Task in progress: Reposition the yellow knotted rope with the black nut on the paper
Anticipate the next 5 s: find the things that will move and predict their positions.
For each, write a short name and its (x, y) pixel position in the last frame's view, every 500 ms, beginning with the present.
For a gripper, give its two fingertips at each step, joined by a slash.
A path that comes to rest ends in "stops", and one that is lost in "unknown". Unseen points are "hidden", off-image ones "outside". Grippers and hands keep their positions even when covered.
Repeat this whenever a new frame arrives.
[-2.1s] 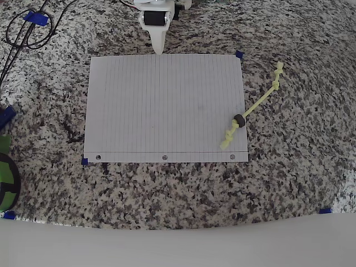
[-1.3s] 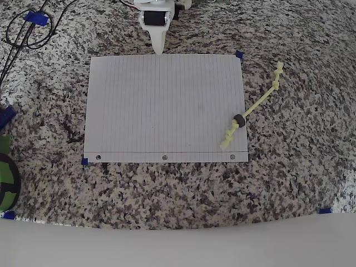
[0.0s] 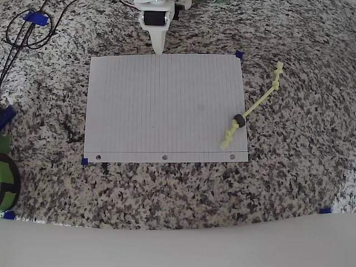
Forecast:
white gripper with green fingertips: (159, 53)/(159, 54) (159, 54)/(159, 55) (160, 58)/(160, 59) (164, 77)/(168, 82) (171, 101)/(179, 107) (193, 122)/(205, 125) (221, 132)/(234, 132) (225, 135)/(239, 135) (222, 134)/(236, 135) (218, 134)/(230, 136) (219, 136)/(230, 138)

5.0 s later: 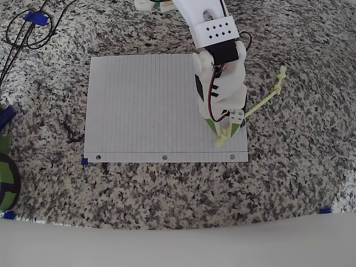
yellow knotted rope with black nut: (254, 110) (250, 122) (208, 124) (143, 111) (88, 79) (84, 73) (128, 85) (151, 79) (134, 61) (103, 48) (87, 57)
white gripper with green fingertips: (219, 136)/(230, 138) (212, 139)/(220, 142) (178, 119)/(184, 123) (126, 82)/(127, 85) (71, 48)/(69, 49) (72, 40)/(72, 41) (116, 53)/(123, 54) (135, 54)/(144, 54) (107, 37)/(112, 37) (78, 19)/(80, 21) (69, 31)/(73, 32)

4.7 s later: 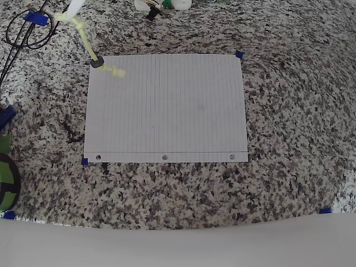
yellow knotted rope with black nut: (90, 48) (85, 62) (103, 72) (144, 74) (162, 74) (171, 74) stops
white gripper with green fingertips: (66, 17)/(67, 19) (71, 39)/(77, 40) (105, 57)/(114, 57) (168, 63)/(177, 61) (197, 62)/(204, 60) (202, 65)/(223, 59) (173, 60)/(192, 63) (152, 60)/(156, 63) (138, 61)/(138, 63) (135, 60)/(131, 62) (134, 57)/(126, 61)

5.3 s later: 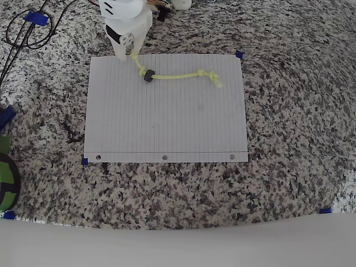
yellow knotted rope with black nut: (172, 75) (172, 75) (172, 74) (172, 74) (165, 75) (141, 77) (101, 66) (74, 58) (99, 68) (124, 77) (145, 80)
white gripper with green fingertips: (134, 56)/(123, 61) (138, 57)/(128, 62) (138, 57)/(128, 63) (137, 57)/(129, 62) (129, 58)/(123, 62) (107, 57)/(101, 60) (74, 45)/(70, 48) (57, 39)/(56, 40) (104, 52)/(105, 51) (150, 64)/(155, 62) (186, 70)/(191, 67)

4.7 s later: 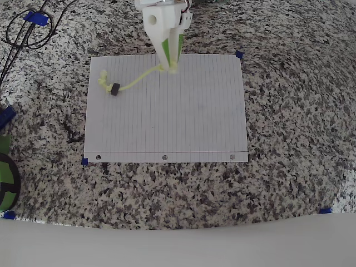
yellow knotted rope with black nut: (134, 81) (152, 80) (157, 84) stops
white gripper with green fingertips: (169, 70)/(175, 67) (197, 70)/(201, 67) (197, 71)/(202, 66) (201, 70)/(211, 65) (185, 67)/(196, 63) (173, 64)/(178, 64) (164, 61)/(164, 64) (164, 59)/(164, 61) stops

